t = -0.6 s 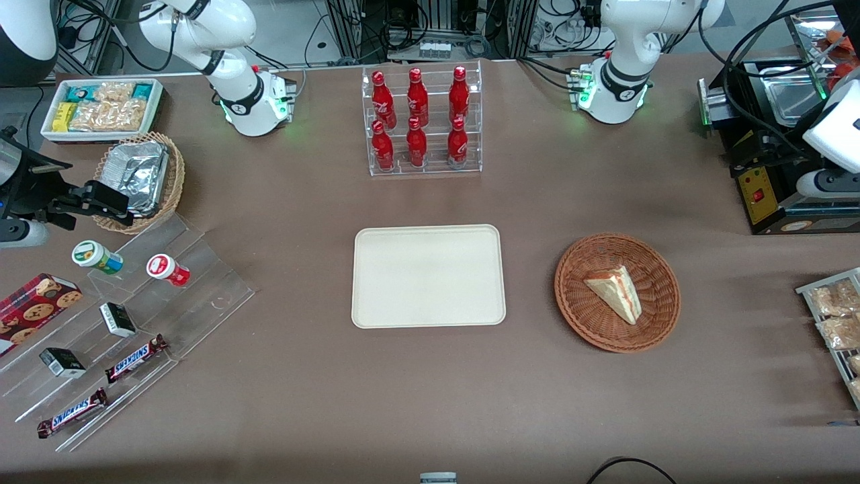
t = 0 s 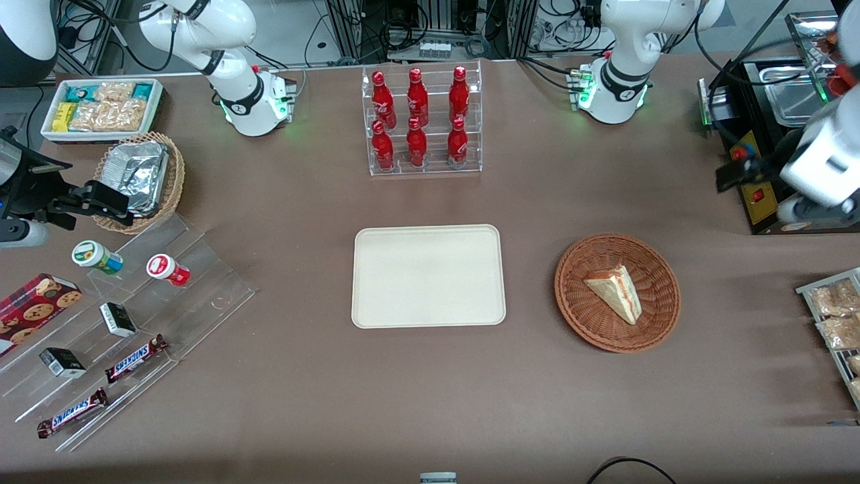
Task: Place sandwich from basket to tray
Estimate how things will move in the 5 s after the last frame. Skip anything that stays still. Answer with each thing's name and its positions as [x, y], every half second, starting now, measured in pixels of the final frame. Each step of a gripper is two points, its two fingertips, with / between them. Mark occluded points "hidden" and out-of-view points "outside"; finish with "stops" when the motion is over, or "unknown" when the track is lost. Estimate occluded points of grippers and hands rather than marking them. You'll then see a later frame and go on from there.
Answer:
triangular sandwich: [615, 292] [615, 292] [615, 292] [615, 292] [615, 292] [599, 288] [555, 278] [504, 277] [457, 274] [443, 270] [443, 270]
gripper: [719, 190]/[774, 185] [665, 262]/[696, 236] [621, 283]/[644, 255] [613, 290]/[635, 263] [615, 286]/[626, 273] [616, 274]/[622, 269] [565, 247]/[570, 244] [498, 253]/[503, 252] [456, 253]/[462, 252] [445, 253]/[450, 253] [443, 257]/[450, 256]

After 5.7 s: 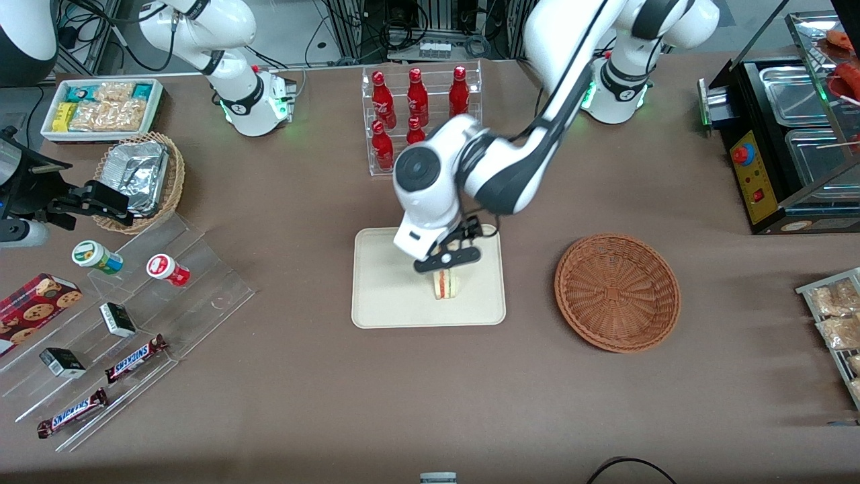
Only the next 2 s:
gripper: [432, 251]/[470, 241] [532, 189]/[582, 172] [636, 153]/[693, 143] [705, 176]/[762, 170] [744, 183]/[799, 180]

